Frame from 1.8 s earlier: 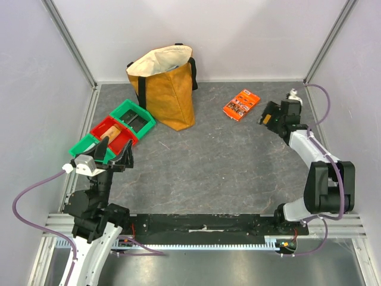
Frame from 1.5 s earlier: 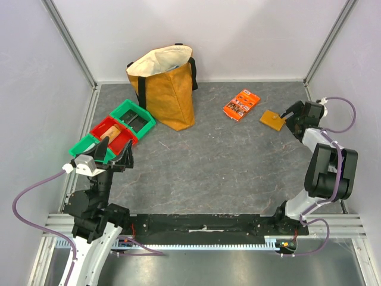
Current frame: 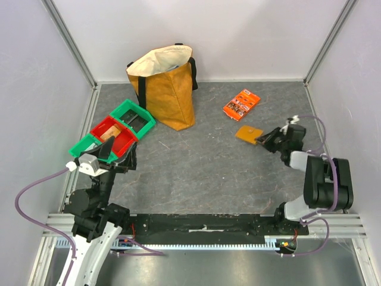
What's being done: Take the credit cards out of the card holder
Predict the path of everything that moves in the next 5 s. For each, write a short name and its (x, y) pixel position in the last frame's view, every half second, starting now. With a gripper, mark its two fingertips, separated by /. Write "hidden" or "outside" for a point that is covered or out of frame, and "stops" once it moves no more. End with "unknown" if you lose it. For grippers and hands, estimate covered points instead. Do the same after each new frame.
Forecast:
orange card holder: (249, 135) (227, 149) (204, 163) stops
robot's left gripper: (115, 135)/(135, 140) (133, 134)/(151, 142) (139, 134)/(156, 143) (133, 133)/(151, 140) (133, 133)/(151, 140) (141, 130)/(159, 134) (161, 145)/(177, 144) (176, 161)/(192, 160) (183, 164)/(199, 164) (190, 158)/(205, 158) (195, 161)/(205, 162)
robot's right gripper: (256, 139)/(256, 139) (214, 165)/(214, 165) (200, 168)/(217, 161) (185, 178)/(201, 166) (210, 173)/(225, 163) (217, 162)/(236, 158) (214, 159)/(226, 160) (208, 159)/(215, 160) (210, 159)/(210, 159) (213, 161)/(213, 161) (212, 161)/(212, 161)

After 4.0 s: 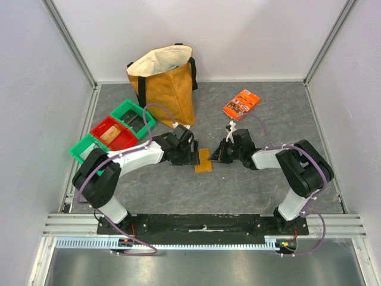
robot's left gripper: (183, 164)/(199, 163) (190, 158)/(205, 158) (195, 161)/(205, 162) (199, 161)/(202, 161) (199, 160)/(200, 160) (183, 165)/(188, 164) (185, 165)/(190, 164) (188, 160)/(192, 159) (189, 163)/(189, 163) (188, 167)/(188, 167) (186, 170)/(186, 170)
robot's right gripper: (210, 159)/(210, 159) (213, 161)/(213, 161) (212, 162)/(212, 162) (213, 162)/(213, 162) (213, 161)/(213, 161) (213, 161)/(221, 161) (199, 159)/(217, 154) (198, 165)/(215, 159) (199, 165)/(217, 159) (206, 157)/(225, 152) (225, 158)/(235, 155)

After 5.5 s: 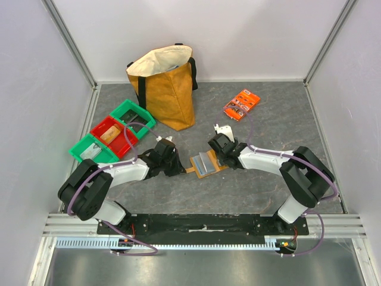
orange card holder: (208, 163) (207, 168) (205, 169) (206, 169) (204, 171) (203, 172) (198, 173) stops
robot's left gripper: (185, 172)/(185, 172) (184, 173)/(184, 173) (184, 171)/(184, 171) (184, 170)/(184, 170) (180, 170)/(180, 170) (176, 170)/(176, 170) (170, 163)/(181, 159) (182, 163)/(193, 160) (185, 167)/(195, 164) (185, 168)/(195, 165) (188, 169)/(197, 166)
robot's right gripper: (224, 160)/(235, 157) (206, 155)/(225, 150) (190, 157)/(207, 149) (196, 158)/(213, 150) (205, 159)/(222, 151) (217, 165)/(226, 162) (210, 165)/(216, 163) stops

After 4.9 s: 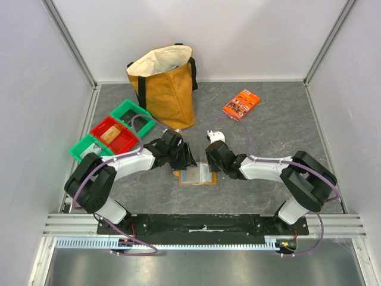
robot's left gripper: (187, 168)/(196, 165) (192, 167)/(201, 164) (199, 168)/(206, 166) (206, 172)/(211, 170) (206, 168)/(211, 166) (201, 164)/(206, 162) (190, 172)/(191, 172) (188, 174)/(188, 174) stops
robot's right gripper: (209, 164)/(215, 162) (209, 164)/(215, 162) (214, 152)/(222, 151) (217, 157)/(219, 157) (211, 169)/(211, 169) (210, 172)/(210, 172) (202, 169)/(202, 169) (200, 169)/(201, 169) (199, 171)/(200, 171) stops

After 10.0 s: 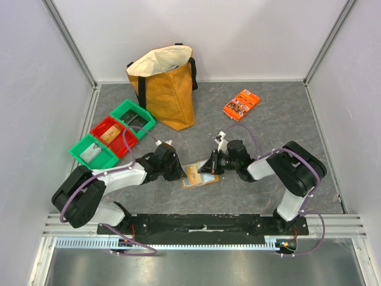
gold credit card: (193, 175) (194, 174) (197, 173) (197, 173) (197, 173) (197, 172) (197, 172) (198, 172) (200, 171) stops
robot's left gripper: (184, 176)/(186, 176) (186, 176)/(186, 176) (186, 175)/(186, 175) (184, 176)/(188, 175) (185, 175)/(189, 174) (189, 174)/(189, 174) (189, 174)/(189, 174) (189, 174)/(189, 174) (189, 174)/(189, 174) (186, 173)/(193, 171) (190, 171)/(194, 170)
robot's right gripper: (199, 172)/(199, 172) (199, 171)/(199, 171) (202, 170)/(202, 170) (202, 170)/(202, 170) (202, 170)/(202, 170) (202, 170)/(202, 170) (202, 169)/(202, 169) (202, 169)/(202, 169) (206, 168)/(206, 168) stops

